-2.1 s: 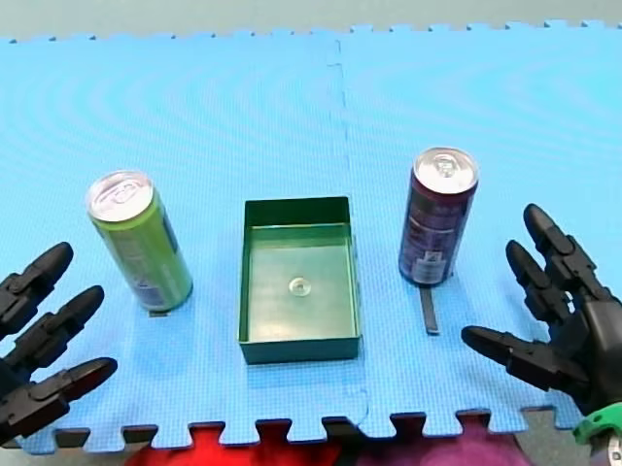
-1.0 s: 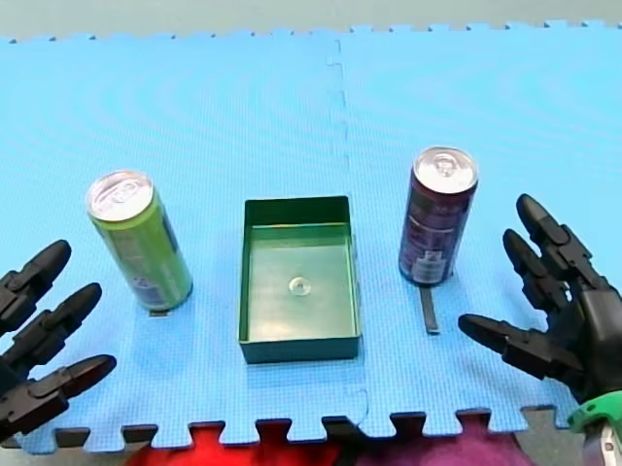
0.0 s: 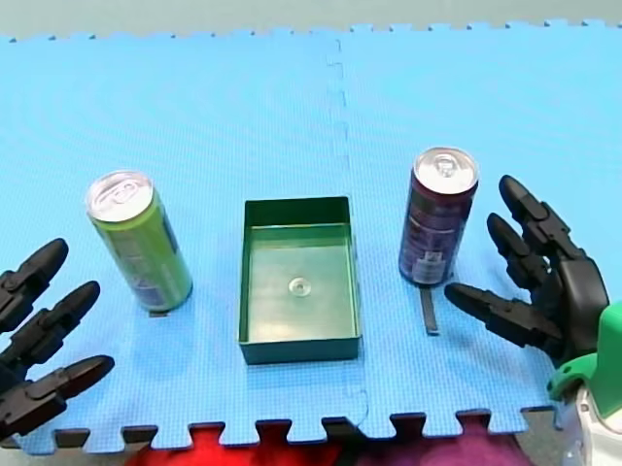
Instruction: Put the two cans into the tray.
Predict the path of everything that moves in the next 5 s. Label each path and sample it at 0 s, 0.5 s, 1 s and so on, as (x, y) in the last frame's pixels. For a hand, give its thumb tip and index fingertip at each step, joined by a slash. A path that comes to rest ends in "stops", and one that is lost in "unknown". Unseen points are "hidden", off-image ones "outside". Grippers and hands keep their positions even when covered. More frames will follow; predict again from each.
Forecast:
right hand: (446, 289)/(503, 178) (443, 282)/(498, 172) (436, 272)/(491, 166) (426, 259)/(482, 156) (413, 252)/(467, 148) (407, 246)/(459, 143) (404, 243)/(454, 142) (402, 244)/(450, 144) (401, 243)/(447, 143) (402, 240)/(442, 141) (402, 238)/(438, 138)

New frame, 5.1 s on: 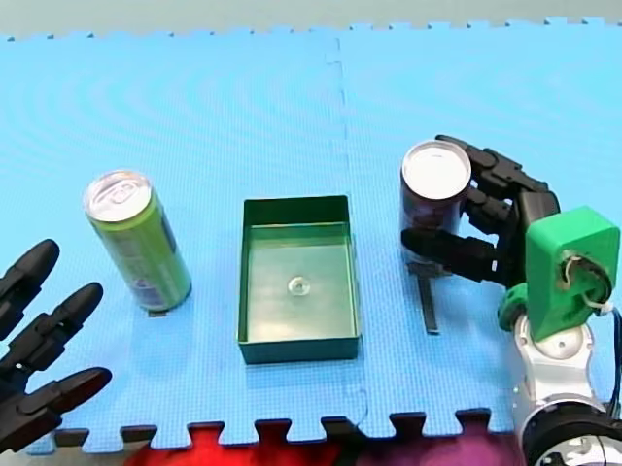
purple can: (432, 205) (423, 158) (391, 128) (338, 122) (295, 144) (286, 187) (288, 201) (291, 205) (297, 205) (305, 203) (313, 201)
right hand: (402, 237)/(436, 138) (389, 198)/(427, 93) (358, 174)/(392, 60) (310, 171)/(334, 52) (273, 191)/(288, 74) (264, 225)/(283, 120) (266, 237)/(283, 137) (268, 240)/(286, 141) (274, 239)/(293, 140) (282, 239)/(301, 138) (290, 237)/(309, 136)

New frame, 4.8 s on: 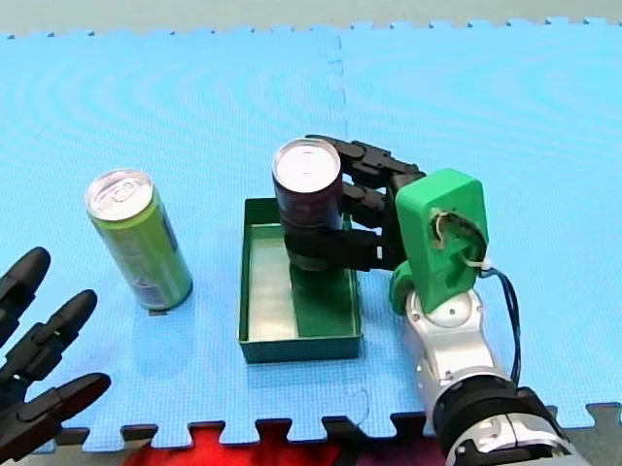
purple can: (309, 203) (317, 199) (319, 193) (315, 198) (313, 212) (315, 214) (317, 214) (316, 217) (312, 217) (310, 217) (311, 211)
left hand: (108, 379)/(46, 249) (109, 377)/(45, 248) (108, 375)/(44, 245) (106, 375)/(42, 242) (108, 377)/(43, 243) (110, 378)/(41, 245) (110, 379)/(39, 245) (109, 379)/(38, 243) (109, 379)/(37, 241) (109, 378)/(35, 239) (105, 375)/(33, 237)
right hand: (286, 239)/(305, 138) (294, 235)/(314, 134) (295, 229)/(316, 129) (292, 234)/(312, 133) (291, 248)/(311, 148) (292, 249)/(313, 150) (293, 250)/(315, 150) (294, 253)/(319, 150) (295, 255)/(322, 146) (295, 255)/(324, 142) (305, 247)/(340, 133)

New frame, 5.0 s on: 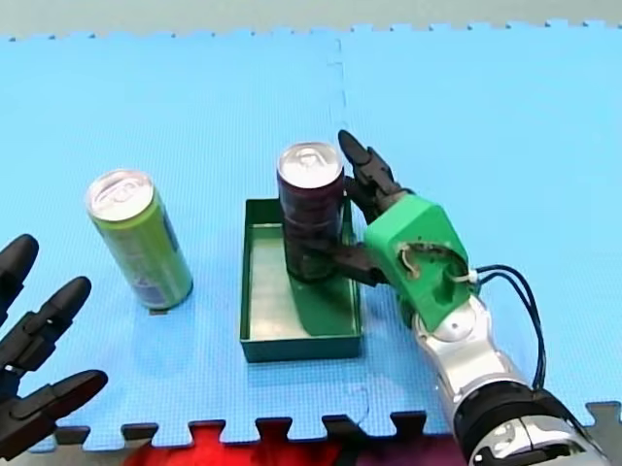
left hand: (105, 375)/(33, 237) (105, 375)/(35, 234) (106, 371)/(36, 232) (101, 366)/(31, 231) (87, 349)/(16, 228) (72, 320)/(8, 216) (82, 307)/(37, 203) (87, 304)/(54, 197) (94, 303)/(66, 195) (103, 295)/(78, 189) (119, 289)/(98, 183)
right hand: (305, 247)/(341, 132) (320, 247)/(352, 128) (343, 240)/(377, 121) (394, 236)/(430, 116) (411, 239)/(454, 121) (420, 253)/(462, 140) (424, 258)/(465, 149) (429, 259)/(470, 153) stops

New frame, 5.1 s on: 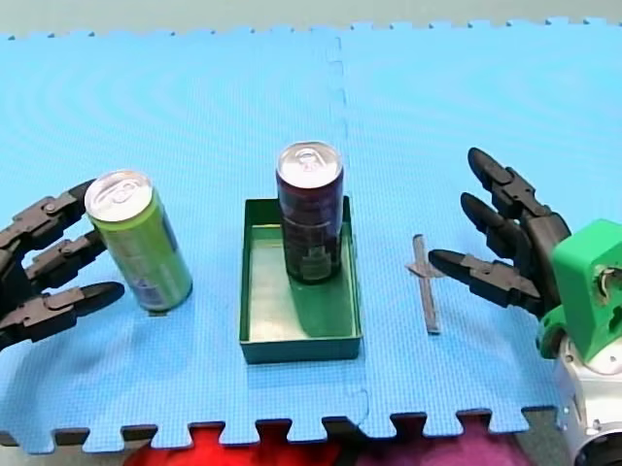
green can: (140, 242) (140, 242) (140, 242) (140, 242) (140, 242) (141, 241) (142, 239) (145, 240) (148, 241) (146, 234) (148, 222)
left hand: (122, 288)/(102, 182) (138, 281)/(109, 180) (142, 280)/(112, 181) (145, 279)/(114, 181) (147, 278)/(117, 181) (149, 276)/(119, 180) (150, 275)/(120, 180) (152, 276)/(126, 182) (152, 276)/(129, 182) (151, 267)/(122, 171) (159, 261)/(131, 176)
right hand: (430, 255)/(471, 149) (432, 253)/(473, 148) (434, 253)/(475, 148) (436, 254)/(477, 148) (438, 254)/(479, 149) (440, 254)/(481, 149) (440, 253)/(483, 149) (441, 249)/(484, 145) stops

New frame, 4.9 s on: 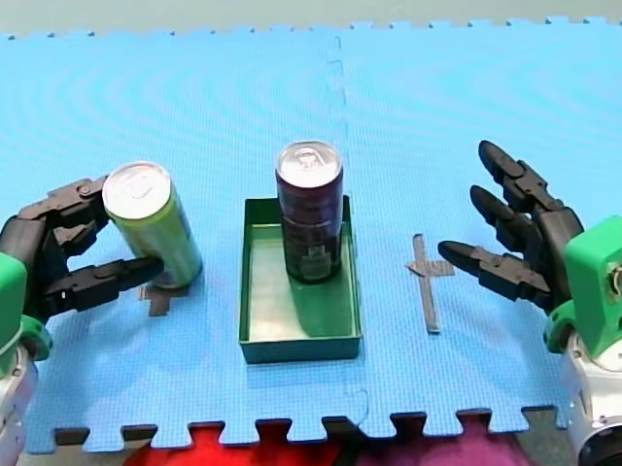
green can: (153, 224) (136, 217) (140, 218) (164, 222) (166, 265) (125, 315) (99, 323) (105, 318) (112, 319) (118, 317) (118, 317)
left hand: (162, 263)/(136, 178) (151, 257)/(118, 172) (152, 258)/(124, 174) (152, 245)/(134, 174) (147, 229)/(139, 171) (145, 223)/(137, 165) (148, 233)/(146, 187) (117, 292)/(123, 187) (109, 298)/(120, 182) (84, 325)/(125, 205) (52, 269)/(141, 174)
right hand: (439, 247)/(482, 142) (450, 247)/(493, 144) (450, 249)/(493, 144) (446, 251)/(489, 147) (446, 253)/(488, 151) (446, 256)/(488, 154) (444, 258)/(486, 156) (446, 255)/(488, 155) (449, 257)/(488, 156) (450, 256)/(487, 160) (447, 254)/(483, 160)

